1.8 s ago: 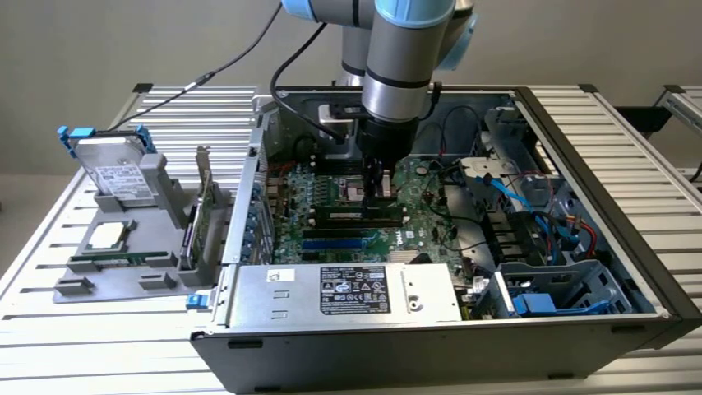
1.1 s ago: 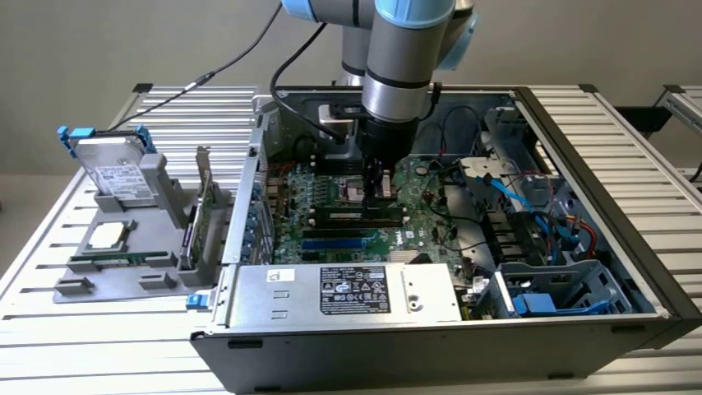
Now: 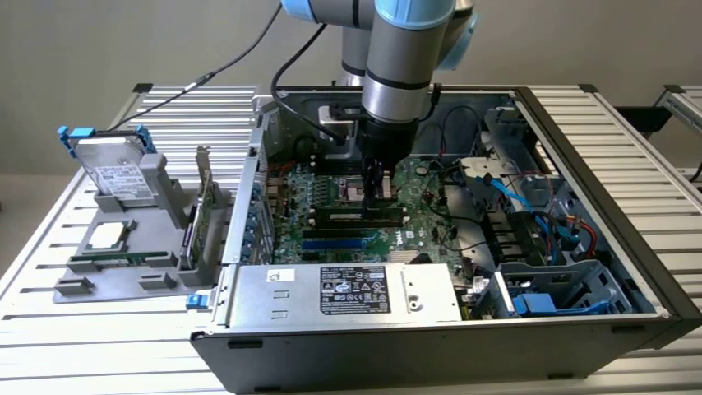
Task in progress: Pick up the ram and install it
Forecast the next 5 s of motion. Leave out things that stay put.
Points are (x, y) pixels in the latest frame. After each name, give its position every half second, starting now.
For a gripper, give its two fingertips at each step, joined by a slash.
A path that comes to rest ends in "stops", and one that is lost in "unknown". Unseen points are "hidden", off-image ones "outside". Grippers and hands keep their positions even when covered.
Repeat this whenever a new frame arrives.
gripper: (368, 214)/(369, 215) (368, 214)/(368, 216) (368, 214)/(369, 217) (367, 208)/(370, 222) (366, 201)/(370, 217) (366, 198)/(370, 215) (367, 202)/(369, 211) stops

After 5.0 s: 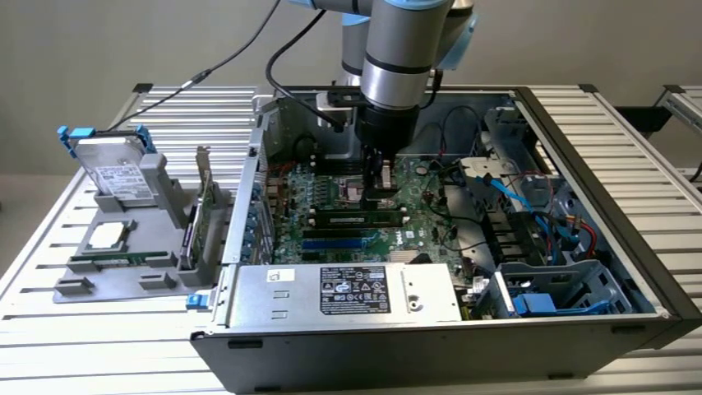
gripper: (368, 207)/(368, 207) (375, 207)/(375, 207) (383, 207)/(383, 207) (384, 207)/(384, 207) (383, 209)/(383, 210) (383, 211)/(383, 211) (383, 208)/(383, 209) (382, 203)/(382, 203) (375, 203)/(375, 203) (365, 203)/(365, 203) (354, 203)/(354, 203)

